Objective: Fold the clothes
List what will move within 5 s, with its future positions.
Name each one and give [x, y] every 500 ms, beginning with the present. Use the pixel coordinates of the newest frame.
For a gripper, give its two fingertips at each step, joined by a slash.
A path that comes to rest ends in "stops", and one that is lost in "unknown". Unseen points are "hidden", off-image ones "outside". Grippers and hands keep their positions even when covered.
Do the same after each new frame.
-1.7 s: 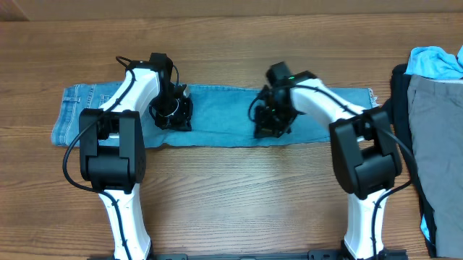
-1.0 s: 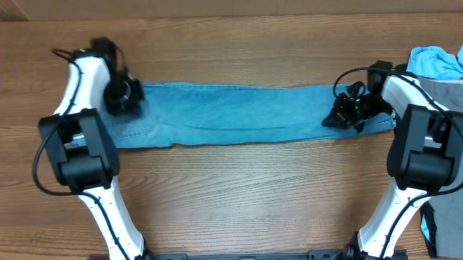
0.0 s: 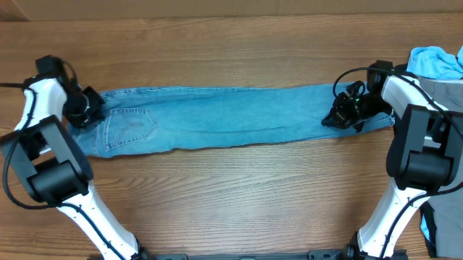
blue jeans: [224, 118] [224, 119] [224, 119] [224, 119] [224, 119] [224, 119] [223, 118] [223, 118] [223, 118] [218, 115] [216, 112]
robot's left gripper: [100, 117]/[100, 117] [65, 99]/[67, 98] [79, 118]/[79, 118] [54, 68]/[55, 68] [131, 110]/[133, 109] [120, 129]/[125, 127] [108, 113]/[113, 111] [98, 107]/[102, 105] [115, 133]/[117, 132] [111, 120]/[112, 119] [107, 109]/[108, 109]
robot's right gripper: [326, 124]/[326, 124] [325, 124]/[325, 124] [325, 124]/[325, 124] [354, 97]/[355, 98] [376, 106]/[400, 121] [374, 115]/[402, 132] [374, 111]/[402, 128] [372, 113]/[399, 130] [367, 118]/[393, 135] stops

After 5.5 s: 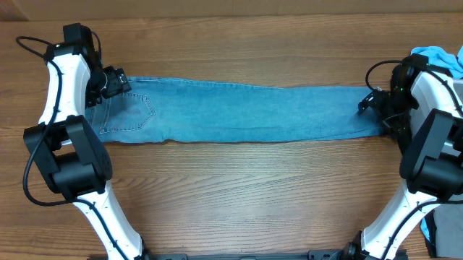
blue jeans: [216, 112] [216, 112] [216, 112] [216, 112] [216, 112] [205, 110] [183, 110] [171, 110] [169, 110] stops
robot's left gripper: [95, 104]/[124, 91] [96, 105]/[125, 92] [96, 105]/[125, 92] [96, 105]/[125, 92] [100, 93]/[124, 80] [90, 102]/[111, 84] [58, 126]/[77, 102] [59, 128]/[79, 103] stops
robot's right gripper: [360, 116]/[382, 135] [363, 132]/[380, 147] [366, 119]/[382, 135] [373, 120]/[379, 125] [374, 107]/[375, 108] [332, 73]/[332, 73] [249, 74]/[249, 74] [206, 93]/[206, 93] [204, 95]/[204, 95] [190, 98]/[190, 98] [186, 102]/[186, 102]

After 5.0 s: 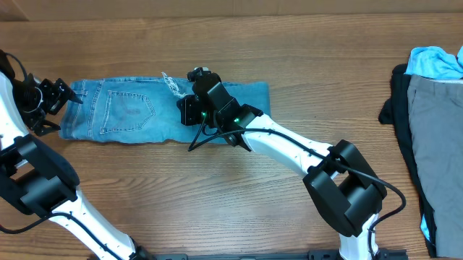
robot's left gripper: [61, 128]/[82, 103] [61, 128]/[82, 103] [67, 122]/[85, 100] [153, 87]/[153, 87] [155, 105]/[172, 98] [150, 120]/[172, 108] [166, 124]/[168, 123] [166, 115]/[166, 115] [164, 106]/[167, 105] [164, 105]/[167, 104] [163, 88]/[163, 88]
robot's right gripper: [186, 102]/[186, 102] [184, 100]/[184, 100] [169, 105]/[197, 102] [251, 91]/[254, 91] [269, 103]/[276, 103] [296, 109]/[309, 111] [298, 110]/[311, 112] stops

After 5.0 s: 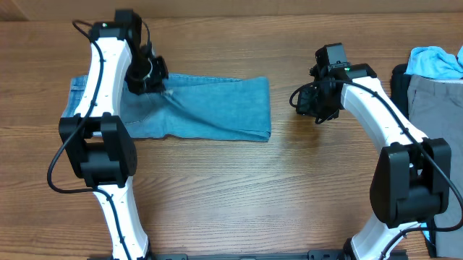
blue jeans: [166, 107] [166, 107] [166, 107] [165, 108] [165, 108] [164, 112] stops
robot's left gripper: [163, 88]/[163, 88] [159, 86]/[159, 86] [148, 97]/[159, 94] [180, 115]/[180, 115] [180, 125]/[180, 125] [177, 131]/[177, 131] [162, 123]/[162, 123] [158, 122]/[158, 122] [158, 122]/[158, 122] [157, 101]/[157, 101] [171, 108]/[171, 108]
robot's right gripper: [300, 111]/[313, 113] [300, 111]/[314, 113] [295, 101]/[305, 103] [276, 82]/[276, 82] [253, 92]/[253, 92] [253, 97]/[253, 97] [254, 89]/[254, 89] [255, 116]/[255, 116] [251, 139]/[251, 139] [251, 140]/[251, 140] [257, 106]/[257, 106]

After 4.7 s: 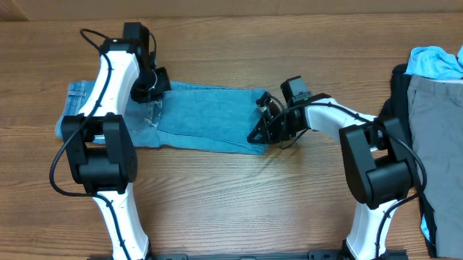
blue jeans: [163, 116] [163, 116] [163, 116] [163, 116] [163, 116] [163, 116] [162, 116] [161, 116] [161, 116] [169, 116] [207, 116]
robot's left gripper: [162, 97]/[162, 97] [171, 110]/[171, 110] [171, 107]/[171, 107] [137, 88]/[140, 87] [87, 112]/[110, 101] [89, 110]/[111, 99] [89, 111]/[112, 98] [89, 111]/[112, 99] [89, 110]/[112, 98] [89, 110]/[112, 98] [96, 108]/[120, 95]
robot's right gripper: [252, 137]/[252, 137] [262, 102]/[262, 102] [265, 92]/[266, 92] [282, 91]/[286, 92] [286, 115]/[297, 118] [273, 123]/[282, 126] [253, 124]/[263, 126] [258, 123]/[272, 125] [258, 120]/[273, 122] [259, 115]/[263, 116] [308, 115]/[308, 115]

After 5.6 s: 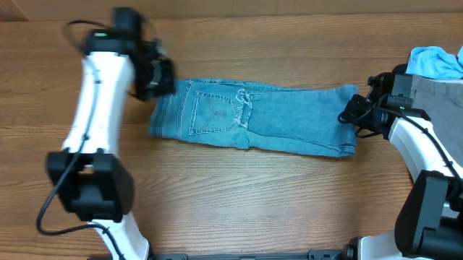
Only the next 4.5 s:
robot's left gripper: [175, 91]/[176, 91] [252, 133]/[252, 133] [255, 143]/[255, 143] [254, 144]/[254, 144] [246, 124]/[246, 124] [244, 129]/[244, 129] [245, 115]/[245, 115] [252, 97]/[252, 97] [253, 97]/[253, 97] [229, 66]/[229, 66]

